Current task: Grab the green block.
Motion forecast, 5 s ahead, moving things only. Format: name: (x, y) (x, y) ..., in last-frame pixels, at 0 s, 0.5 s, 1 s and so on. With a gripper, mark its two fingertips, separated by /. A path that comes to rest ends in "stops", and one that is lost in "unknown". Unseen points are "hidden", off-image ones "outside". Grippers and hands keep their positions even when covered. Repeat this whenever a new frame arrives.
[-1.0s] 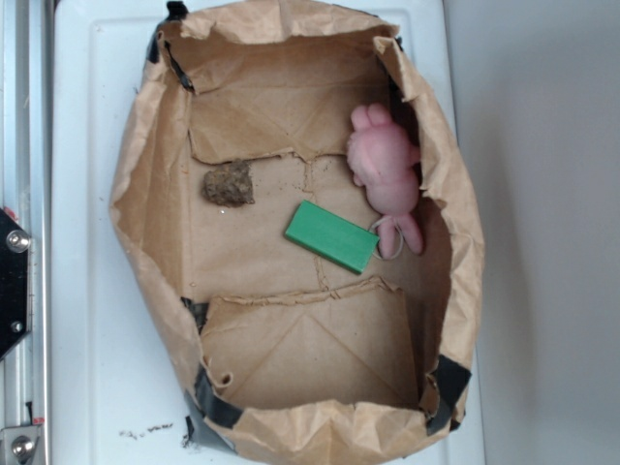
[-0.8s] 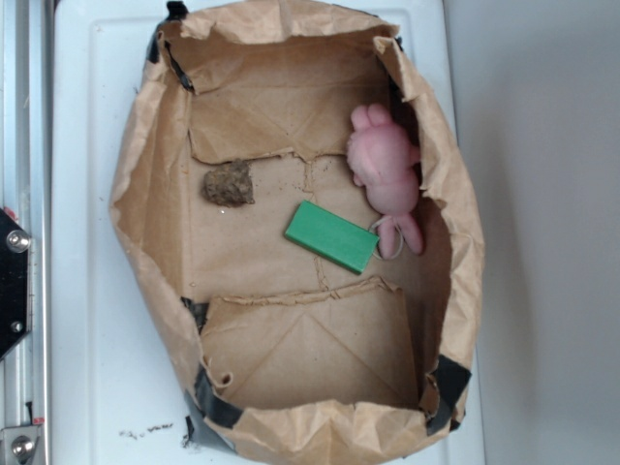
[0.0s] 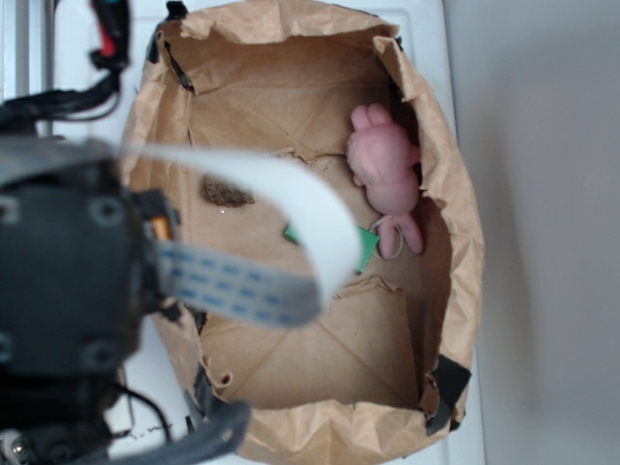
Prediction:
robot's right gripper: (108, 226)/(136, 384) (246, 195)/(222, 330) (279, 185)/(254, 294) (275, 178)/(254, 287) (351, 182)/(326, 275) (372, 201)/(336, 282) (376, 209)/(343, 289) (374, 214)/(339, 293) (375, 220)/(340, 296) (369, 232)/(342, 291) (358, 244)/(341, 285)

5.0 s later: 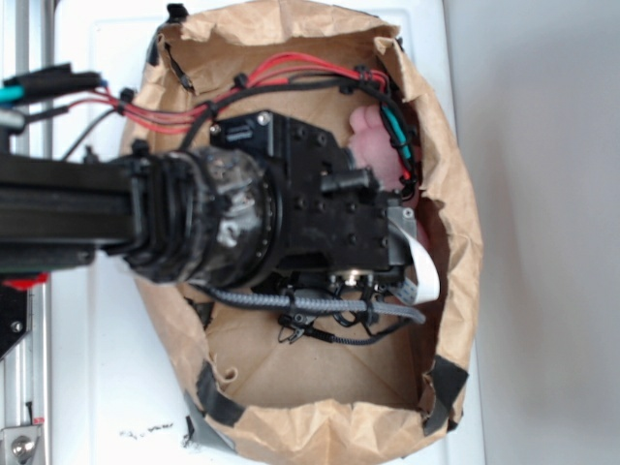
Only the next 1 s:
robot's right gripper: (358, 244)/(341, 285) (336, 223)/(322, 270) (317, 166)/(318, 223)

